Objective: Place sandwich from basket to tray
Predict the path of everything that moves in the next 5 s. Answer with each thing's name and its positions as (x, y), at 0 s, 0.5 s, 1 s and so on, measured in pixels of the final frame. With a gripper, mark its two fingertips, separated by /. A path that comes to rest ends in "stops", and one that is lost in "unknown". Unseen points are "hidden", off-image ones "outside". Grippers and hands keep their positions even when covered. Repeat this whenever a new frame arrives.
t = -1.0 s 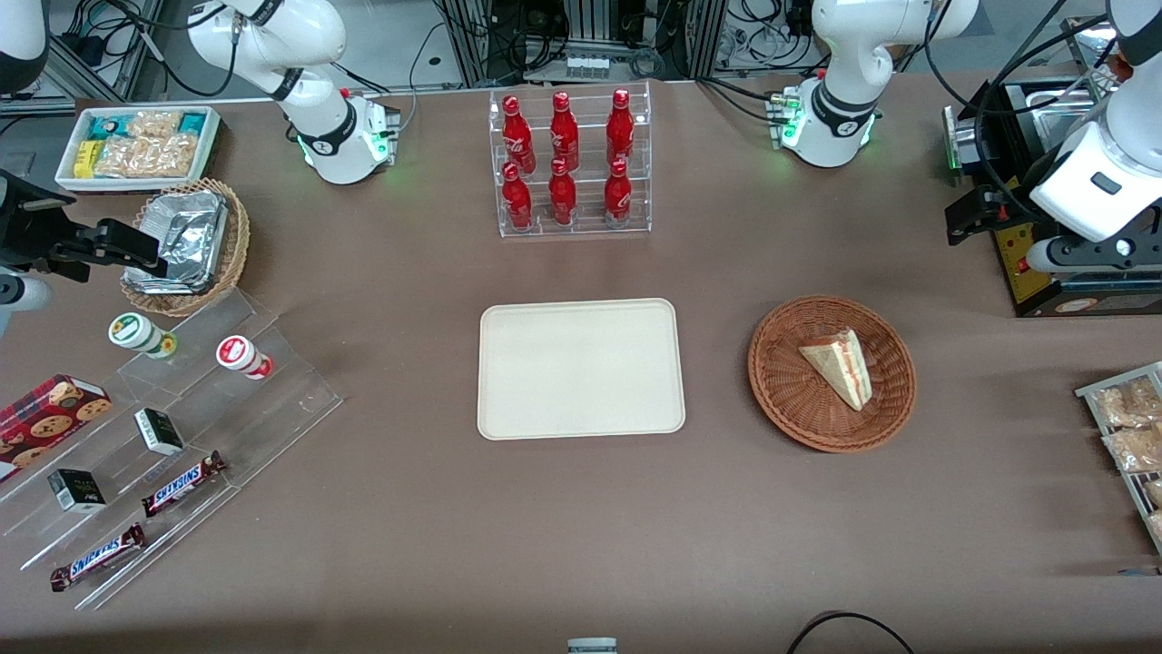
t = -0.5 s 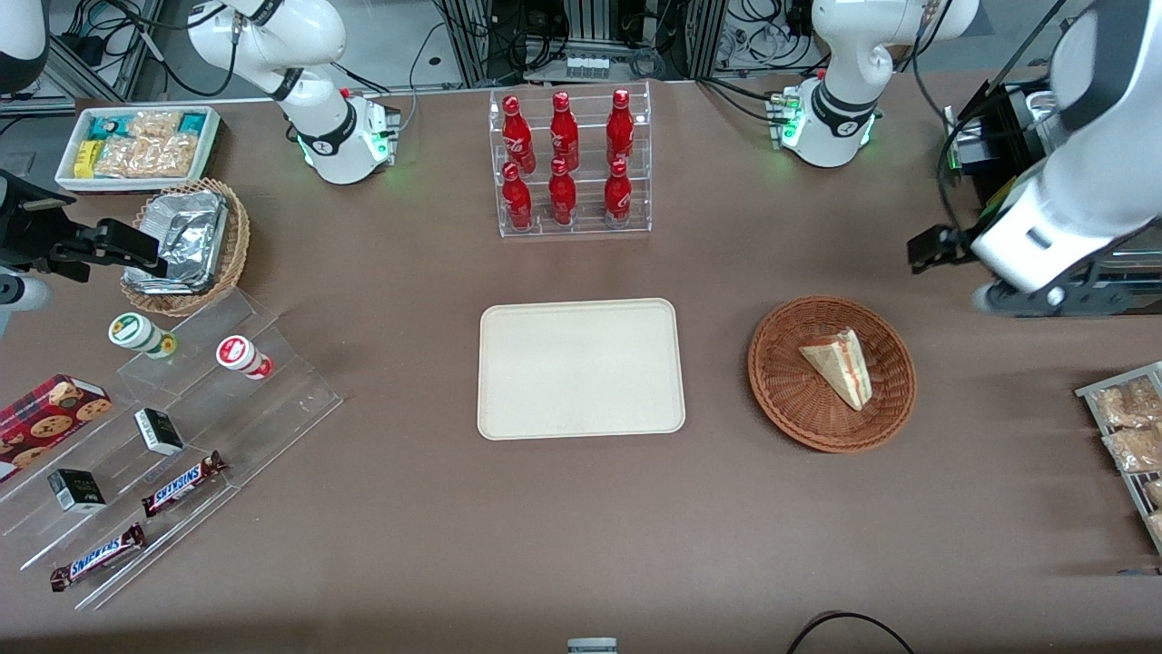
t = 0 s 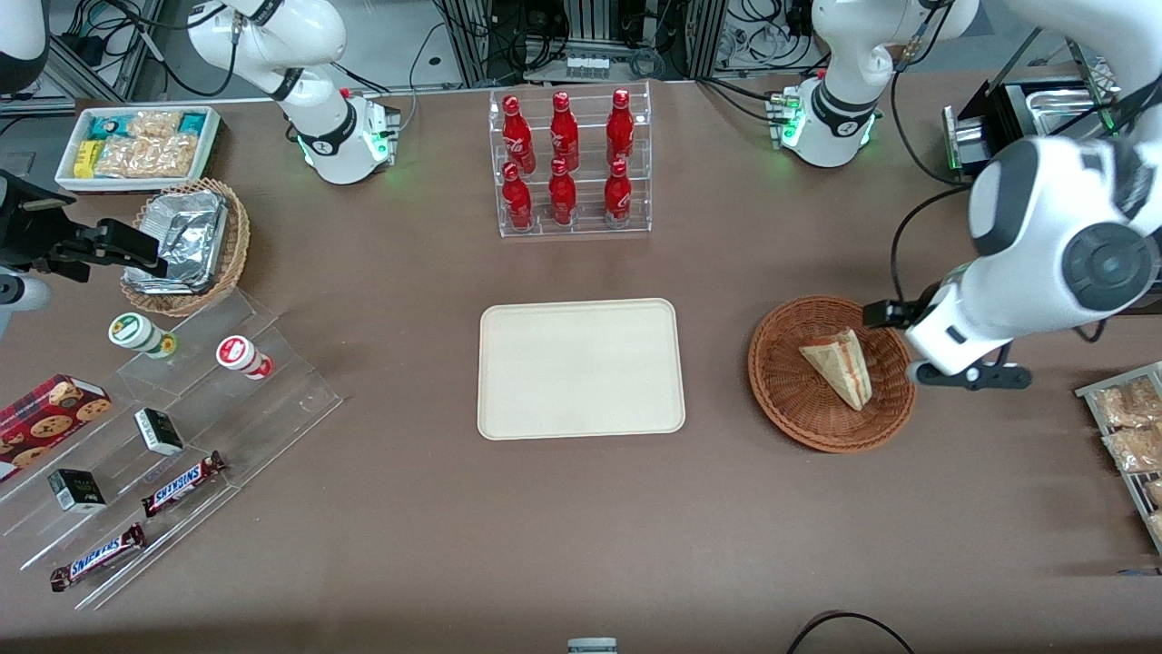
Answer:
triangular sandwich: (839, 365) (839, 365) (839, 365) (839, 365) (839, 365) (839, 365) (839, 365) (838, 368) (790, 377) (710, 372) (625, 364)
gripper: (874, 322)/(937, 323) (847, 351)/(902, 341) (840, 370)/(882, 342) (853, 369)/(886, 334) (839, 371)/(869, 337) (826, 371)/(855, 337) (828, 363)/(843, 346) (840, 357)/(847, 349) (791, 361)/(800, 356) (697, 361)/(706, 358) (615, 350)/(624, 348)

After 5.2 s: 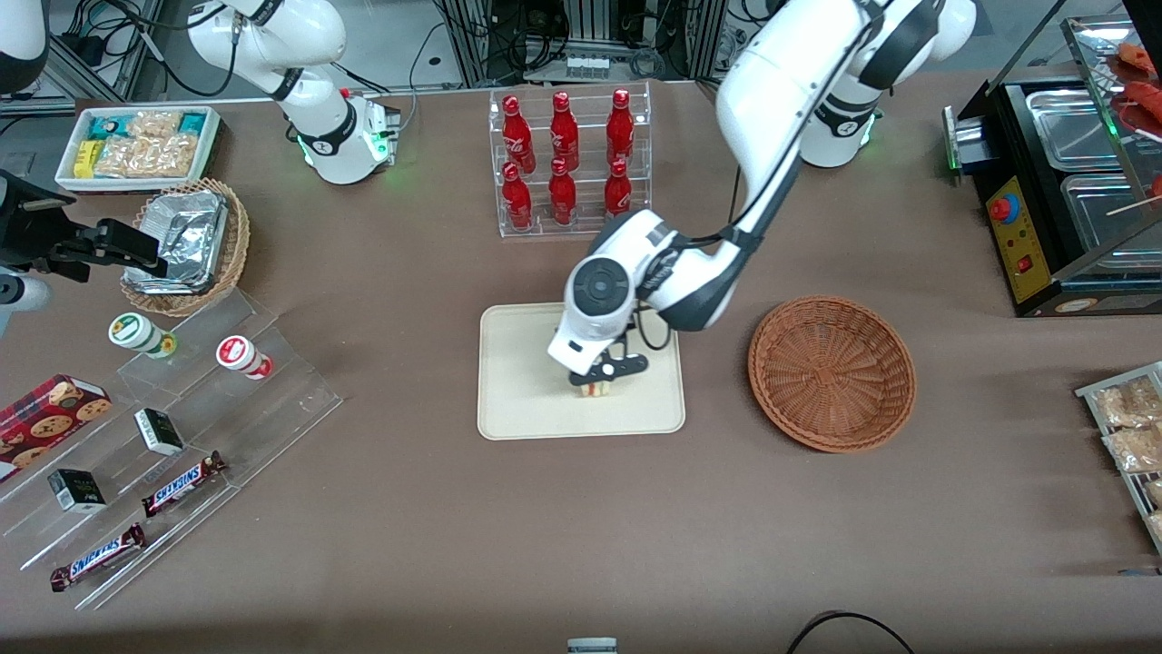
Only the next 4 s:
gripper: (594, 342)/(602, 340) (575, 337)/(583, 335) (579, 346)/(587, 344) (565, 351)/(595, 344) (570, 358)/(622, 345) (618, 353)/(673, 334) (716, 351)/(773, 334) (800, 317)/(860, 304) (914, 259)/(982, 260)

